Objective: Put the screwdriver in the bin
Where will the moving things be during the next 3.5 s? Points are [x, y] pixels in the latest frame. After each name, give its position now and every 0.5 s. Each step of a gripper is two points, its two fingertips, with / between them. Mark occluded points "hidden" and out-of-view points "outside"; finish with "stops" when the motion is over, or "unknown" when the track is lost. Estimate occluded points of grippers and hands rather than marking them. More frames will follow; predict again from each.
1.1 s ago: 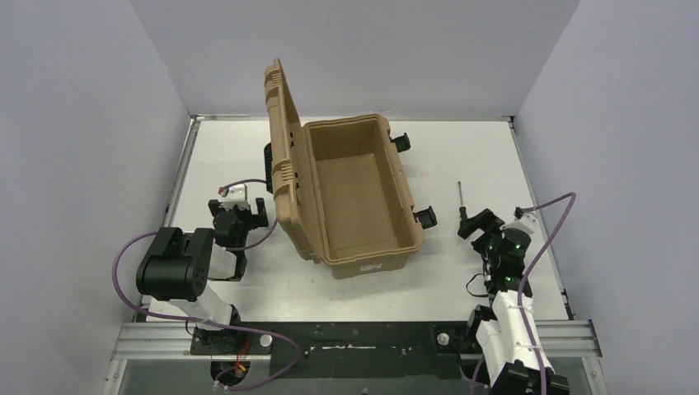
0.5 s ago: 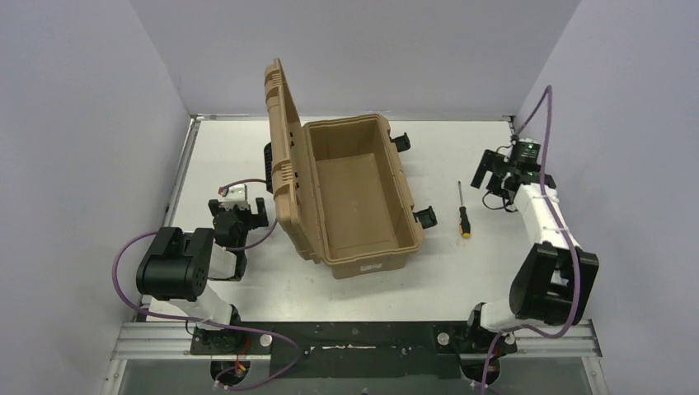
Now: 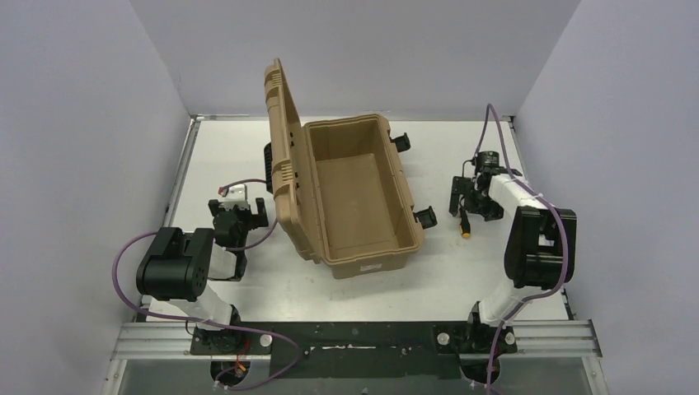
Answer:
black and yellow screwdriver: [463, 212] [468, 190] [436, 147] [358, 155] [348, 194] [352, 202] stops
right gripper: [453, 214]/[490, 218] [464, 201]/[475, 201] [433, 162]/[444, 162] [357, 173]/[368, 172] [341, 207]/[362, 204] [338, 208]/[374, 205] [354, 159]/[402, 160] [450, 159]/[497, 166]

